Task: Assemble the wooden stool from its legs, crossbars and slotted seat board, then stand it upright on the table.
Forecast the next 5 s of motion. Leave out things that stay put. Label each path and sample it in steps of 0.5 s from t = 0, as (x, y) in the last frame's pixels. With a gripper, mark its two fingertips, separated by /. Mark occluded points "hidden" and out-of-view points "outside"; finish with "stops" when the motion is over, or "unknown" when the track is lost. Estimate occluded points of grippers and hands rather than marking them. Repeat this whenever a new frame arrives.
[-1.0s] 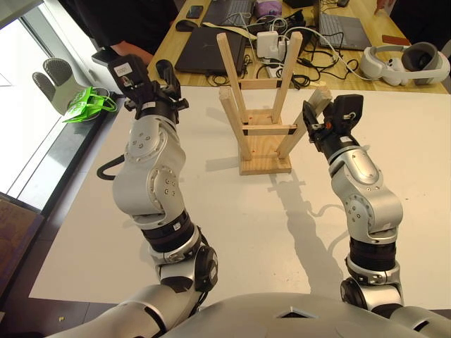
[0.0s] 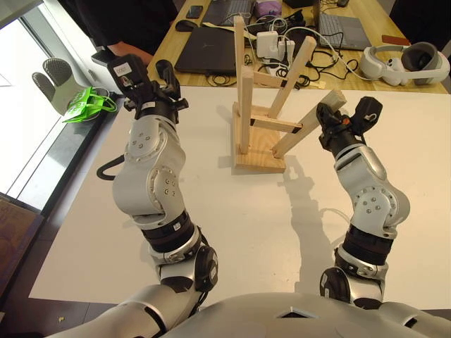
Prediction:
wooden stool: (271, 116) (288, 104) (314, 99) (322, 104) (338, 115) (338, 115) (339, 113) (338, 106) (326, 93) (293, 83) (268, 87)
right gripper: (321, 104)/(336, 111) (336, 123)/(346, 129) (357, 135)/(361, 144) (365, 142)/(366, 151) (335, 133)/(332, 150) (315, 101)/(311, 124) (325, 103)/(325, 121) (327, 90)/(326, 106) (324, 72)/(323, 84) (295, 76)/(310, 74) (293, 98)/(309, 97)

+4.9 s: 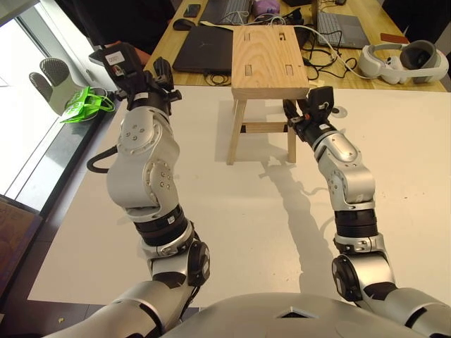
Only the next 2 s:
left gripper: (131, 58)/(161, 58) (157, 78)/(188, 78) (174, 102)/(202, 102) (189, 127)/(214, 127) (204, 152)/(225, 151)
right gripper: (286, 99)/(301, 97) (321, 94)/(342, 95) (326, 108)/(347, 109) (323, 125)/(343, 127) (321, 142)/(339, 145)

